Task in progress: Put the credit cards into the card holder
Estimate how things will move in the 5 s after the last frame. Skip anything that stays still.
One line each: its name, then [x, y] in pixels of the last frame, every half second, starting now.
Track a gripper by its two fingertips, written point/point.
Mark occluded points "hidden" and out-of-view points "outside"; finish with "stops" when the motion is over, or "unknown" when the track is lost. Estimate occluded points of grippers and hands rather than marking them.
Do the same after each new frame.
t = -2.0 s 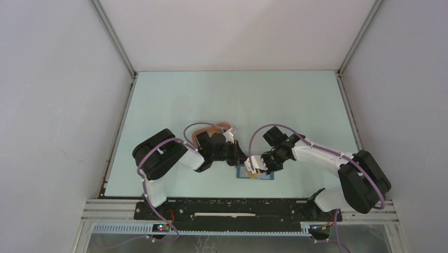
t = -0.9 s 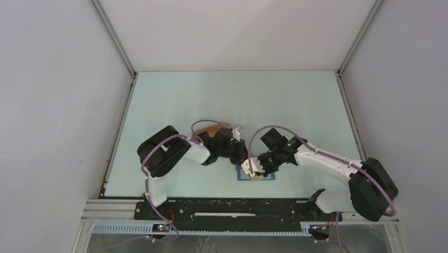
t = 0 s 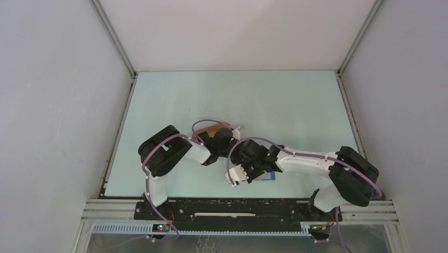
robot's left gripper: [254, 164]/[257, 163] [254, 164]/[258, 163] [253, 162]/[258, 161] [243, 153]/[248, 154] [236, 152]/[242, 155] [227, 152]/[241, 160] [235, 161]/[247, 168] [234, 165]/[242, 169] [238, 165]/[238, 165] [244, 157]/[244, 157] [271, 167]/[271, 167]
robot's right gripper: [248, 172]/[248, 172] [252, 169]/[252, 169] [259, 166]/[259, 166] [263, 159]/[263, 149] [265, 155]/[267, 151] [265, 165]/[266, 164] [266, 166]/[267, 165] [266, 166]/[267, 165] [266, 164]/[267, 164] [269, 156]/[269, 155] [272, 153]/[273, 152]

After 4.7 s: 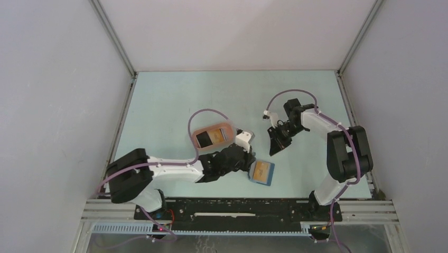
robot's left gripper: [255, 159]/[255, 159] [275, 173]/[276, 174] [277, 174]/[283, 178] [259, 163]/[265, 169] [247, 168]/[256, 174] [254, 172]/[263, 174] [260, 177]/[261, 177] [261, 174]/[262, 174] [255, 163]/[255, 163] stops
robot's right gripper: [270, 154]/[271, 154] [273, 152]/[274, 151] [270, 153]/[271, 152] [263, 163]/[263, 162] [268, 167]/[268, 167] [267, 167]/[268, 167] [269, 168]/[269, 168] [270, 162]/[271, 159] [269, 158]/[274, 151] [262, 159]/[263, 148] [261, 160]/[261, 157]

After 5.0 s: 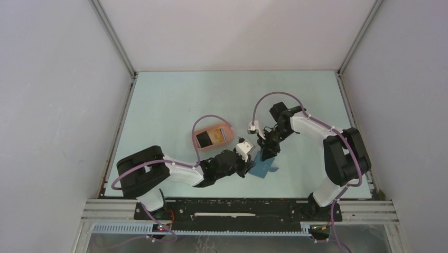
blue card holder: [262, 164] [267, 147] hidden hidden [266, 159] stops
robot's left gripper: [254, 162]/[254, 163] [238, 154]/[244, 159] [215, 148]/[227, 155] [213, 149]/[227, 157] [219, 153]/[234, 163] [244, 153]/[254, 161] [253, 154]/[262, 159] [253, 155]/[261, 160] [253, 158]/[259, 161] [258, 160]/[263, 162] [260, 160]/[264, 162]
robot's right gripper: [261, 160]/[261, 157] [266, 150]/[266, 150] [264, 145]/[264, 145] [267, 167]/[266, 154] [268, 164]/[270, 144] [274, 151]/[281, 146] [278, 153]/[281, 151] [280, 153]/[280, 153] [280, 151]/[280, 151] [273, 149]/[273, 149] [271, 154]/[271, 154]

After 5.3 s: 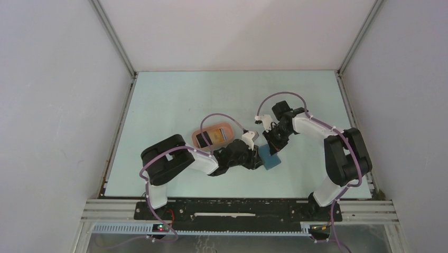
blue card holder: [268, 157] [269, 157] [269, 157] [268, 157] [268, 157] [267, 157] hidden [283, 149] [290, 148] [298, 147] [298, 147]
pink oval tray with cards: [213, 136] [213, 136] [213, 136] [213, 136] [213, 136] [213, 136] [213, 136] [213, 136] [225, 134] [242, 131] [251, 131]
robot's left gripper: [261, 160]/[264, 162] [261, 161]/[264, 162] [261, 161]/[264, 162] [261, 160]/[264, 162] [259, 158]/[263, 160] [240, 144]/[249, 151] [202, 145]/[216, 148] [182, 150]/[193, 144] [195, 139]/[200, 137] [221, 133]/[225, 132] [219, 115]/[233, 115]
robot's right gripper: [271, 154]/[271, 154] [270, 154]/[270, 154] [270, 154]/[270, 154] [269, 155]/[269, 155] [268, 156]/[269, 155] [269, 149]/[275, 138] [263, 176]/[262, 164] [265, 158]/[266, 152] [290, 142]/[293, 137] [295, 136]/[305, 128] [296, 118]/[313, 108]

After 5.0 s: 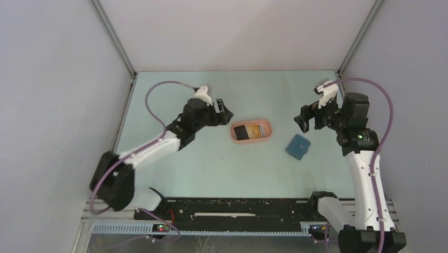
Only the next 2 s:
robot's left gripper: [218, 114]/[232, 114] [182, 111]/[198, 117] [177, 122]/[194, 129] stops
robot's right gripper: [296, 118]/[313, 108] [295, 103]/[313, 96] stops

